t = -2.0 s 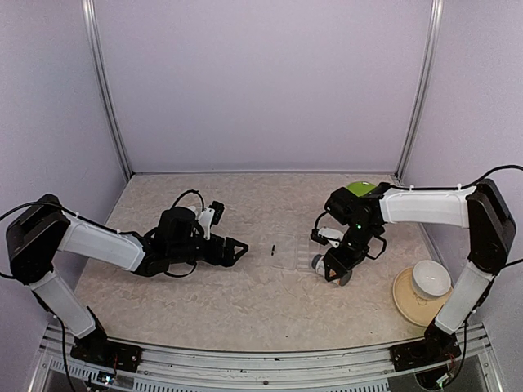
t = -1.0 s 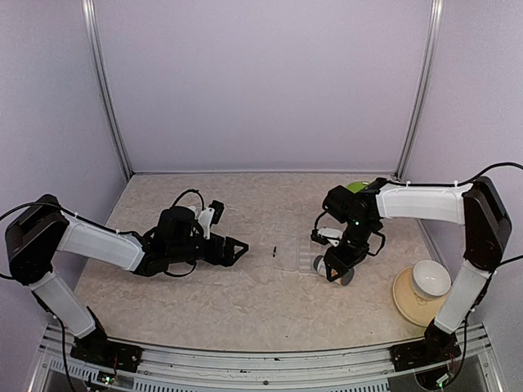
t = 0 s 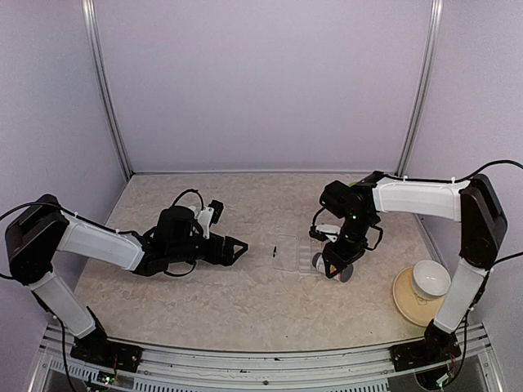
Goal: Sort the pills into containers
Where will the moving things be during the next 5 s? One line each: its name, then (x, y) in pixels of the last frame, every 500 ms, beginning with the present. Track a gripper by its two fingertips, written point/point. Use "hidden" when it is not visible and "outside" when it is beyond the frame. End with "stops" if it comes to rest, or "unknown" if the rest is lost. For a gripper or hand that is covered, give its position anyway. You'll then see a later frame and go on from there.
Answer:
pill bottle with white and orange label: (333, 267) (333, 268) (333, 269) (331, 257) (330, 243) (348, 203) (351, 187) (334, 215) (328, 252) (329, 262) (330, 270)
robot's right gripper: (330, 275)/(341, 267) (330, 277)/(341, 269) (330, 277)/(341, 269) (328, 271)/(340, 262) (323, 255)/(335, 244) (324, 227)/(337, 217) (332, 196)/(348, 186) (325, 225)/(339, 214) (325, 266)/(336, 255) (330, 273)/(340, 262) (329, 279)/(340, 268)

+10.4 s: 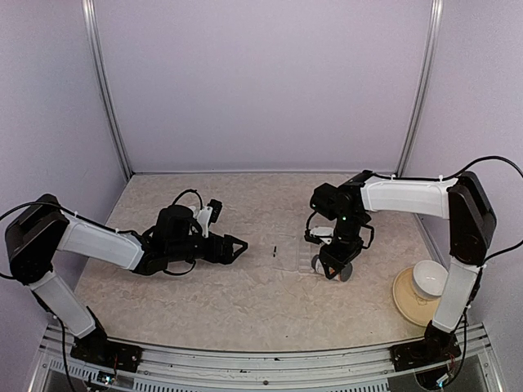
pill bottle with white and orange label: (332, 268) (332, 269) (331, 269) (330, 268) (330, 267) (328, 261) (340, 232) (360, 218) (367, 206) (363, 208) (360, 210)
robot's left gripper: (223, 240)/(246, 245) (224, 240)/(246, 245) (224, 240)/(246, 245) (224, 240)/(246, 245) (224, 240)/(246, 245) (224, 240)/(246, 245) (223, 240)/(246, 245) (217, 242)/(242, 248) (216, 232)/(243, 237) (203, 240)/(232, 244) (205, 243)/(227, 246)
robot's right gripper: (330, 276)/(341, 266) (329, 276)/(341, 267) (328, 278)/(339, 268) (327, 279)/(338, 269) (326, 278)/(338, 267) (322, 271)/(334, 260) (330, 240)/(345, 230) (349, 217)/(365, 208) (354, 209)/(371, 201) (350, 214)/(366, 204) (347, 217)/(363, 207)

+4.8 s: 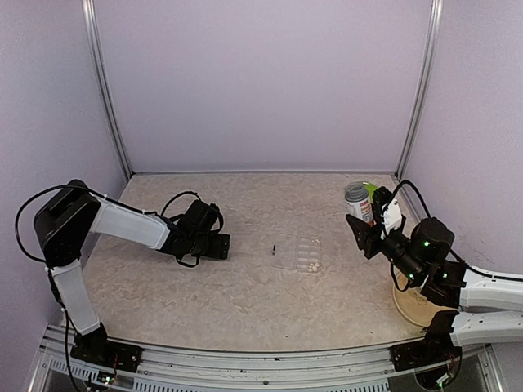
pill bottle with white and orange label: (361, 209) (359, 211) (354, 215) (342, 224) (327, 233) (316, 238) (312, 237) (308, 237) (307, 233) (307, 236) (306, 238)
grey bottle cap: hidden hidden hidden (247, 217) (262, 217) (277, 215) (283, 216) (289, 217) (293, 215) (293, 220) (293, 222)
robot's left gripper: (203, 243)/(228, 247) (208, 243)/(223, 246) (210, 243)/(225, 245) (224, 221)/(238, 223) (256, 216)/(267, 221) (271, 211)/(278, 216) (281, 213)/(286, 216) (282, 214)/(288, 218) (284, 211)/(293, 213) (284, 222)/(294, 222) (286, 220)/(295, 219)
robot's right gripper: (348, 216)/(364, 206) (346, 219)/(362, 208) (344, 220)/(359, 210) (332, 231)/(345, 218) (316, 244)/(327, 229) (305, 251)/(315, 233) (299, 251)/(309, 233) (295, 249)/(305, 231) (296, 242)/(308, 226) (297, 249)/(311, 232) (299, 246)/(313, 229)

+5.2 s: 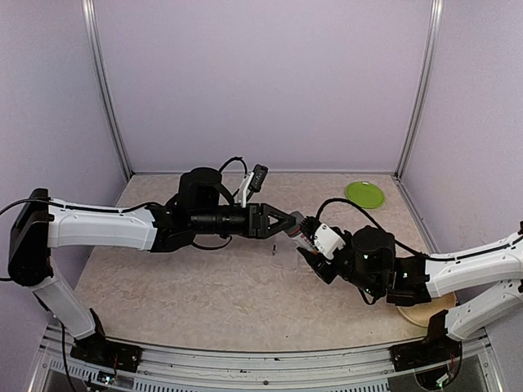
pill bottle with white and orange label: (306, 238) (304, 238) (301, 238) (297, 238) (297, 237) (296, 239) (294, 241) (295, 242) (296, 243) (295, 239) (295, 234)
grey bottle cap: (293, 222) (293, 221) (288, 222) (282, 223) (281, 222) (280, 225) (279, 226) (281, 224) (282, 222) (281, 218) (281, 214)
robot's left gripper: (286, 222)/(294, 222) (285, 219)/(289, 225) (276, 212)/(286, 225) (273, 210)/(289, 211) (276, 217)/(293, 216) (278, 218)/(289, 218) (281, 218)/(289, 222) (282, 220)/(283, 233) (275, 215)/(280, 234) (271, 203)/(284, 211) (274, 209)/(289, 214)
robot's right gripper: (298, 250)/(312, 233) (293, 254)/(305, 238) (290, 264)/(299, 246) (289, 252)/(300, 233) (291, 249)/(302, 230) (290, 252)/(301, 233) (288, 255)/(298, 238) (287, 263)/(292, 249) (290, 254)/(297, 241) (292, 242)/(302, 228) (288, 245)/(298, 231)

